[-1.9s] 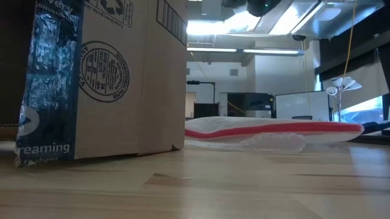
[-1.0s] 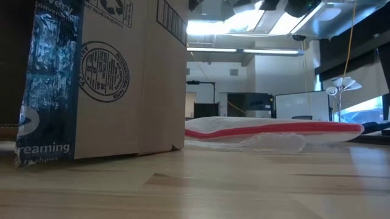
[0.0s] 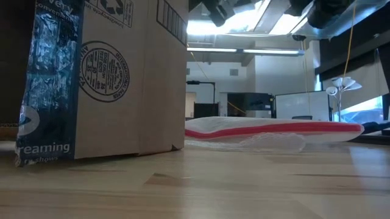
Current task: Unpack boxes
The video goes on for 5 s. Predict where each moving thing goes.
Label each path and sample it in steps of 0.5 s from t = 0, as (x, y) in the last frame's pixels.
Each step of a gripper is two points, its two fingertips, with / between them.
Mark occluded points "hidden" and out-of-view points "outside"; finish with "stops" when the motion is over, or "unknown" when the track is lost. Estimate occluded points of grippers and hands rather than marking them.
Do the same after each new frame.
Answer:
gripper: (163, 28)/(175, 33) (166, 29)/(178, 34) (166, 31)/(178, 36) (163, 31)/(175, 35) (154, 22)/(166, 27) outside outside outside outside outside outside

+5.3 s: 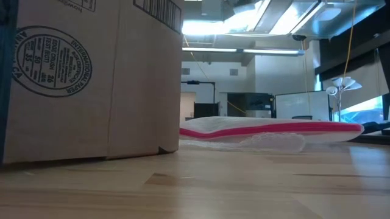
cardboard box with blue tape: (89, 78) (109, 79) (118, 79) stops
clear bubble wrap: (250, 142) (253, 141) (257, 139) stops

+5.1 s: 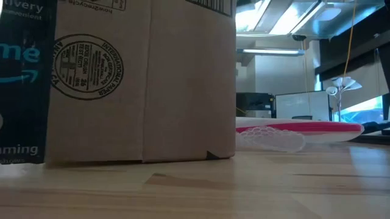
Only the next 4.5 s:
cardboard box with blue tape: (117, 80) (121, 78) (132, 78) (129, 79) (129, 79) (129, 79) (129, 79) (129, 79) (126, 79) (121, 80)

